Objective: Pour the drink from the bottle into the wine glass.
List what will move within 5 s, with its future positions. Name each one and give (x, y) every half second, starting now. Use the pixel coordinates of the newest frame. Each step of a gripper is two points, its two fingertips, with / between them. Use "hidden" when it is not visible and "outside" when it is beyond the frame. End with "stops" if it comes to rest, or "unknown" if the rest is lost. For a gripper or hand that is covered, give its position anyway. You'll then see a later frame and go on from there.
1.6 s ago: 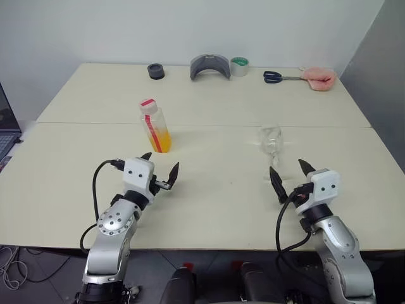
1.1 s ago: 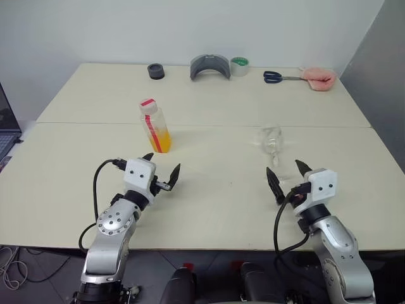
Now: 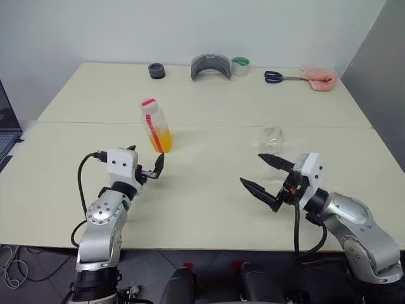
clear bottle of orange drink: (156, 129) (156, 129) (156, 129) (156, 129) (156, 129) (156, 129) (158, 128) (186, 137) (221, 153) (225, 157) (224, 158)
bottle cap with red stripe: (149, 106) (149, 106) (149, 106) (149, 106) (149, 106) (149, 106) (151, 106) (180, 113) (220, 127) (228, 132) (226, 134)
left gripper: (135, 145)/(164, 152) (136, 135)/(166, 141) (137, 125)/(168, 129) (134, 118)/(164, 122) (137, 115)/(168, 118) (140, 113)/(168, 116) (146, 113)/(166, 115) (181, 120)/(197, 127) (226, 135)/(234, 149) (232, 141)/(239, 157) (231, 143)/(238, 158)
right gripper: (240, 177)/(258, 155) (234, 180)/(251, 154) (229, 182)/(243, 154) (228, 180)/(241, 152) (227, 180)/(240, 151) (227, 179)/(240, 151) (227, 177)/(241, 150) (230, 164)/(246, 136) (224, 143)/(245, 117) (213, 139)/(233, 118) (212, 138)/(226, 122)

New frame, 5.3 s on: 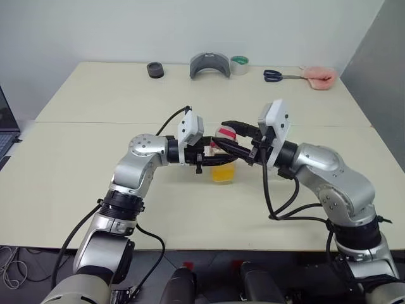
clear bottle of orange drink: (223, 158) (225, 158) (225, 158) (226, 156) (225, 156) (225, 157) (227, 158) (229, 158) (228, 154) (231, 153) (231, 153)
bottle cap with red stripe: (226, 134) (227, 136) (228, 134) (229, 132) (228, 133) (228, 134) (229, 136) (233, 137) (231, 132) (235, 130) (235, 130)
left gripper: (231, 143)/(237, 158) (233, 143)/(239, 158) (232, 141)/(239, 157) (233, 139)/(240, 155) (232, 140)/(239, 156) (232, 141)/(239, 156) (234, 143)/(240, 159) (237, 144)/(242, 159) (235, 140)/(241, 155) (239, 138)/(244, 153) (239, 138)/(244, 153)
right gripper: (211, 138)/(221, 123) (228, 129)/(242, 105) (224, 133)/(247, 108) (208, 129)/(237, 110) (207, 132)/(236, 114) (211, 131)/(230, 119) (216, 139)/(226, 124) (226, 144)/(233, 124) (225, 137)/(247, 117) (213, 134)/(241, 119) (219, 130)/(240, 120)

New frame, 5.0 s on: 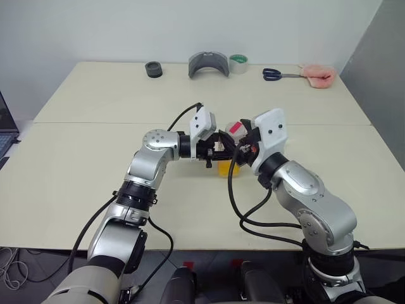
right gripper: (219, 130)/(240, 120) (220, 132)/(235, 121) (222, 148)/(226, 131) (220, 151)/(244, 127) (221, 144)/(244, 120) (223, 137)/(244, 113) (226, 139)/(247, 114) (228, 140)/(249, 115) (230, 140)/(250, 115) (232, 139)/(252, 114) (235, 138)/(255, 114)

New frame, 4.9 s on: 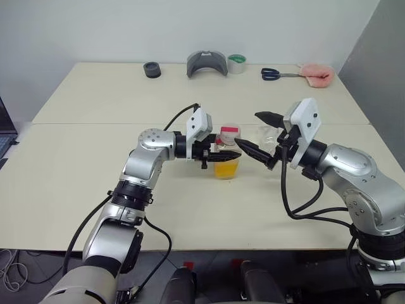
clear bottle of orange drink: (227, 153) (227, 153) (228, 154) (230, 155) (232, 155) (232, 155) (231, 156) (229, 156) (211, 150) (170, 137) (128, 124)
bottle cap with red stripe: (230, 132) (230, 132) (231, 133) (232, 134) (234, 132) (234, 130) (250, 113) (292, 124) (315, 153) (318, 163) (320, 173)
left gripper: (235, 139)/(242, 155) (235, 139)/(242, 155) (236, 140)/(243, 155) (238, 141)/(244, 155) (239, 140)/(246, 155) (240, 140)/(246, 155) (239, 141)/(245, 156) (237, 142)/(243, 156) (215, 136)/(224, 148) (166, 122)/(179, 130) (116, 108)/(135, 111)
right gripper: (234, 138)/(254, 114) (236, 138)/(257, 113) (239, 143)/(258, 117) (240, 148)/(258, 120) (228, 144)/(245, 118) (222, 137)/(235, 118) (239, 115)/(249, 104) (281, 122)/(294, 116) (287, 148)/(301, 141) (240, 148)/(255, 134) (192, 148)/(209, 127)

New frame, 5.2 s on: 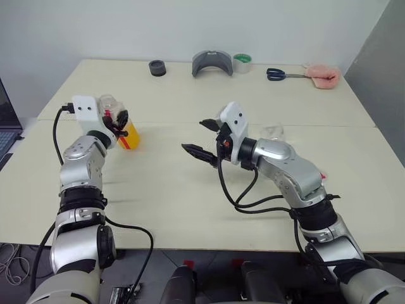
clear bottle of orange drink: (120, 123) (120, 123) (119, 123) (117, 123) (116, 124) (115, 124) stops
bottle cap with red stripe: (320, 175) (318, 174) (316, 174) (315, 173) (315, 172) (315, 172) hidden hidden (313, 172) stops
clear wine glass: (273, 149) (273, 149) (273, 149) (273, 149) (273, 149) (273, 149) (273, 149) (273, 149) (273, 149) (273, 149) (265, 144)
left gripper: (106, 108)/(127, 110) (108, 117)/(134, 119) (110, 126)/(142, 128) (108, 134)/(139, 135) (107, 143)/(137, 144) (105, 151)/(135, 153) (144, 154)/(166, 166) (183, 153)/(197, 175) (207, 154)/(215, 182) (206, 157)/(215, 184) (207, 157)/(216, 185)
right gripper: (182, 144)/(199, 122) (184, 148)/(201, 126) (186, 152)/(202, 129) (191, 155)/(208, 133) (198, 159)/(214, 137) (205, 163)/(221, 141) (228, 156)/(240, 142) (253, 154)/(260, 150) (265, 155)/(269, 157) (262, 157)/(266, 158) (261, 155)/(265, 156)

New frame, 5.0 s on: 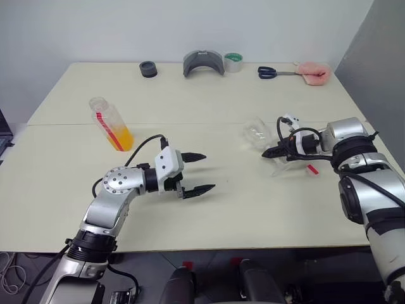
clear bottle of orange drink: (112, 125) (112, 125) (108, 126) (107, 128) (104, 130) (107, 129) (109, 128) (110, 128) (113, 127) (116, 126) (118, 125)
bottle cap with red stripe: (312, 171) hidden (309, 170) (307, 170) (304, 170) (306, 171) (308, 172) (308, 172) (310, 173) (312, 174) (315, 175)
clear wine glass: (265, 144) (255, 103) (245, 108) (240, 117) (232, 125) (209, 133) (191, 141) (192, 140) (194, 141) (196, 141) (199, 141)
left gripper: (207, 157)/(216, 185) (209, 149)/(218, 179) (192, 155)/(202, 179) (178, 156)/(191, 179) (167, 155)/(182, 177) (155, 150)/(173, 170) (146, 145)/(166, 165) (148, 141)/(170, 160) (131, 149)/(158, 161) (118, 145)/(146, 153) (105, 141)/(134, 146)
right gripper: (261, 155)/(265, 156) (249, 119)/(253, 118) (238, 123)/(244, 122) (229, 130)/(237, 130) (217, 137)/(227, 138) (197, 149)/(210, 145) (178, 160)/(198, 149) (197, 168)/(213, 153) (223, 179)/(237, 160) (222, 181)/(236, 158) (222, 184)/(235, 157)

